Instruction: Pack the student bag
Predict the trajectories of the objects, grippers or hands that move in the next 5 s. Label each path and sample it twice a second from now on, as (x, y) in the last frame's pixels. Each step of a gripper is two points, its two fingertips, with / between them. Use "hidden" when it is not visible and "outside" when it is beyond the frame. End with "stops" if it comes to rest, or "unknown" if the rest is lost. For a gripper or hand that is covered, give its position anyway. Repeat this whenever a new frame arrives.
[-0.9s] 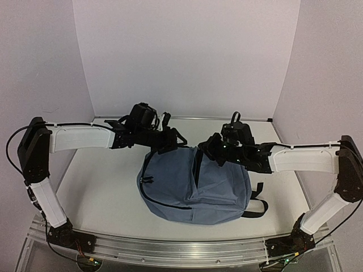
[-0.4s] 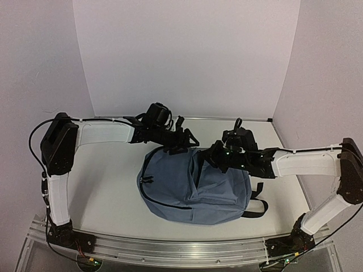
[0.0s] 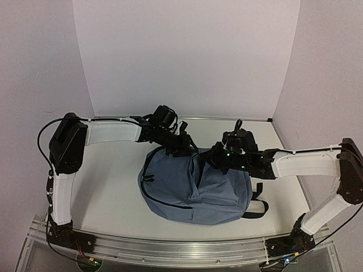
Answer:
robot's left gripper: (191, 155)/(198, 152) (198, 152)/(198, 152) (199, 153)/(199, 153) (199, 152)/(199, 152) (194, 148)/(194, 148) (182, 152)/(192, 147) (189, 175)/(199, 173) (192, 175)/(192, 175) (190, 176)/(190, 176) (183, 175)/(194, 173) (155, 161)/(173, 155)
robot's right gripper: (202, 156)/(202, 156) (201, 161)/(201, 161) (200, 167)/(200, 167) (199, 171)/(199, 171) (197, 181)/(197, 181) (196, 187)/(196, 187) (196, 188)/(196, 188) (197, 196)/(197, 196) (197, 200)/(197, 200) (193, 204)/(201, 205) (187, 176)/(209, 179)

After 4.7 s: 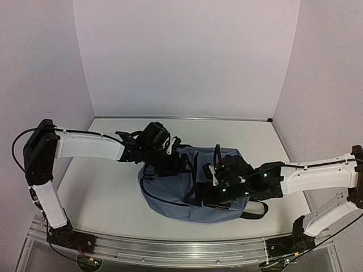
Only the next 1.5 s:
robot's left gripper: (177, 174)/(193, 171) (141, 154)/(159, 147) (81, 142)/(97, 129) (60, 143)/(79, 135)
robot's right gripper: (185, 200)/(204, 204) (199, 162)/(221, 166) (252, 137)/(271, 146) (279, 127)/(297, 136)

